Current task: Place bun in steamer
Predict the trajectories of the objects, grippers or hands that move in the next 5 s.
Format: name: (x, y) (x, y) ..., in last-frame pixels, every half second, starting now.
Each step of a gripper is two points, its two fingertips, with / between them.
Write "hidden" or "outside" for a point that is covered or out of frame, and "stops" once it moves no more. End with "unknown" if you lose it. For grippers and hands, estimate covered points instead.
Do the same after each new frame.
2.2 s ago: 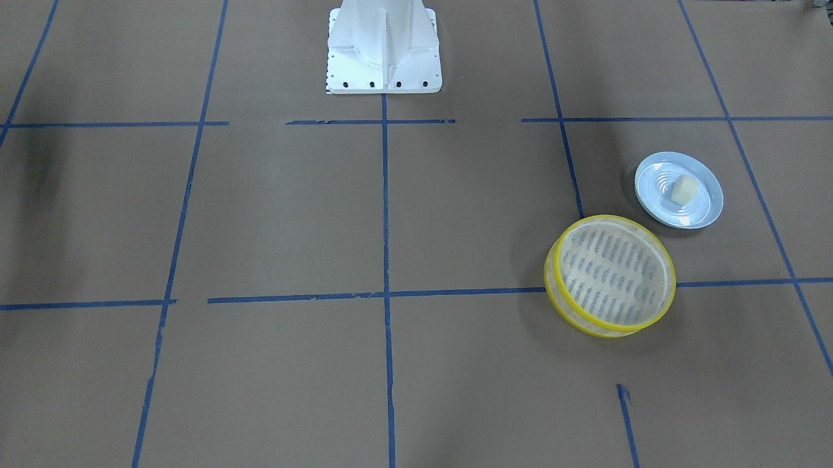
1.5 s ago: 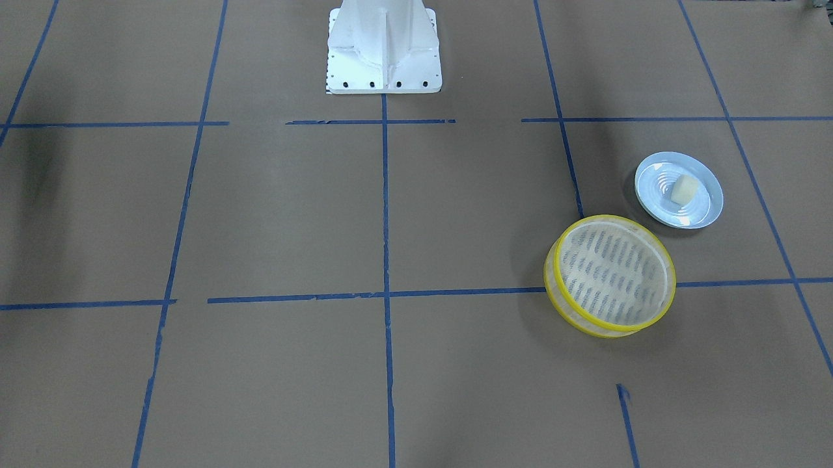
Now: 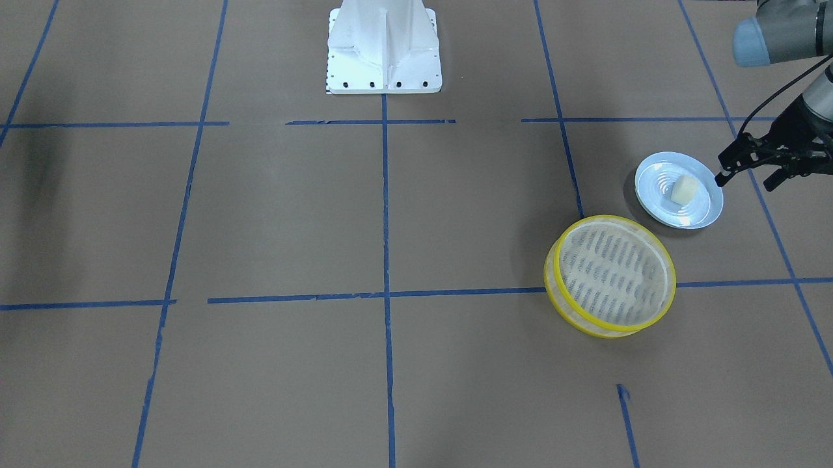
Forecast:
white bun: (683, 191) (683, 191) (683, 191) (683, 191) (683, 191) (684, 192) (684, 192) (686, 191) (688, 186) (695, 180) (723, 197)
robot's left gripper: (762, 187)/(715, 184) (738, 180)/(695, 181) (722, 188)/(682, 190) (708, 187)/(669, 188) (704, 187)/(666, 188) (702, 188)/(669, 189) (695, 189)/(675, 190) (692, 190)/(678, 190) (690, 183)/(680, 183) (708, 174)/(697, 174) (747, 195)/(734, 196)

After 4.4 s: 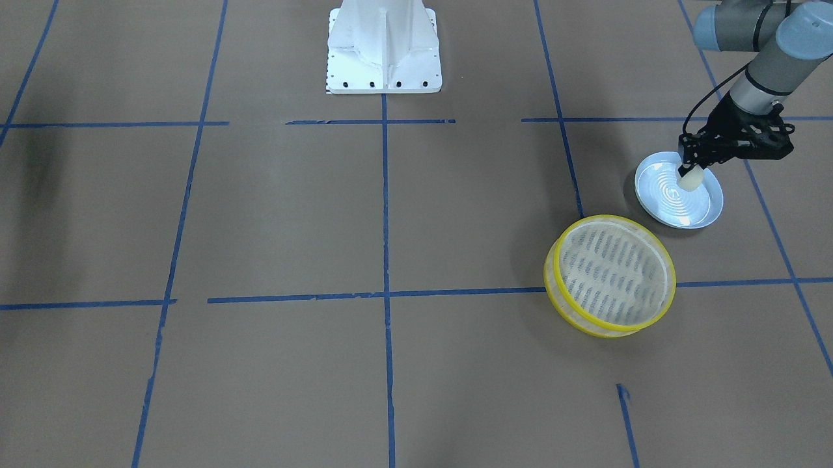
white bun: (691, 178) (719, 195) (743, 212) (698, 231) (653, 251) (608, 270) stops
robot's left gripper: (702, 174)/(692, 174) (746, 191)/(732, 192) (720, 216)/(705, 217) (636, 239)/(623, 239) (614, 253)/(602, 253) (614, 263)/(600, 263) (629, 262)/(587, 262) (634, 249)/(586, 247) (709, 242)/(655, 242) outside/(791, 225) outside

